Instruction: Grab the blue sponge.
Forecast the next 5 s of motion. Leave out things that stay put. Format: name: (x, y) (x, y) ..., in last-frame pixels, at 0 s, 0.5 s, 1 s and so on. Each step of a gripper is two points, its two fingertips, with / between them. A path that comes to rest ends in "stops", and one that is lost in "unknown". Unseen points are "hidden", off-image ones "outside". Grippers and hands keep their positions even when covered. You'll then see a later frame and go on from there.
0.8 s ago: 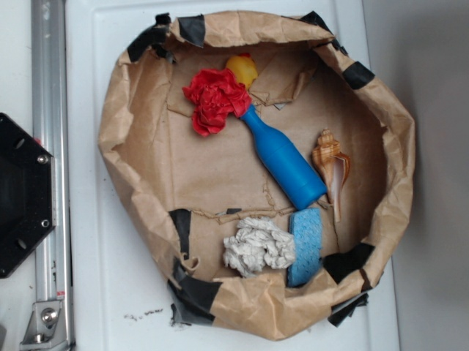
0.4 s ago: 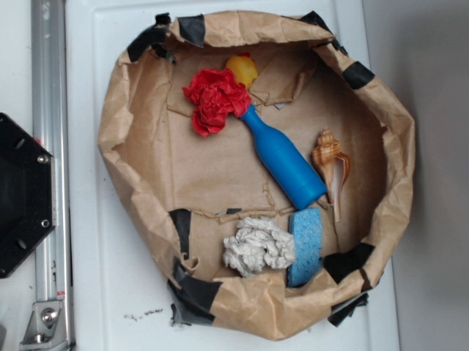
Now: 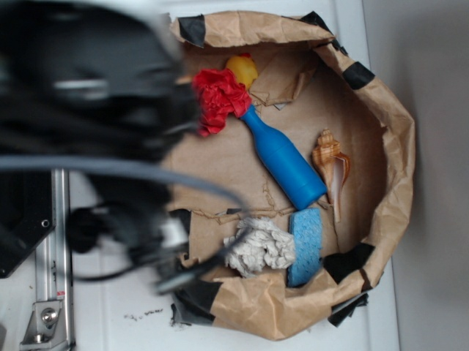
blue sponge: (305, 246) (305, 246) (305, 246) (305, 246) hidden hidden hidden hidden hidden hidden (236, 165)
crumpled white paper: (259, 246) (259, 246) (259, 246) (259, 246) (249, 247) (236, 248) (223, 250) (219, 250) stops
crumpled red paper: (215, 99) hidden hidden (215, 99) (211, 93) (205, 85) (199, 78) hidden hidden hidden hidden
yellow rubber duck: (241, 71) hidden hidden (241, 71) (240, 69) (239, 67) (238, 65) (237, 61) (237, 56) hidden hidden
blue bottle: (284, 161) (284, 161) (284, 161) (284, 161) (283, 156) (281, 151) (279, 146) (280, 148) (283, 155) hidden (283, 155)
black robot gripper: (132, 150)/(189, 139) (248, 166)/(313, 166) (260, 196)/(320, 196) (272, 226)/(327, 226) (274, 231)/(322, 232) (274, 229)/(314, 232) (275, 227)/(306, 231) (257, 210)/(286, 214) (229, 181)/(259, 184) (230, 161)/(265, 164) (237, 161)/(273, 164)

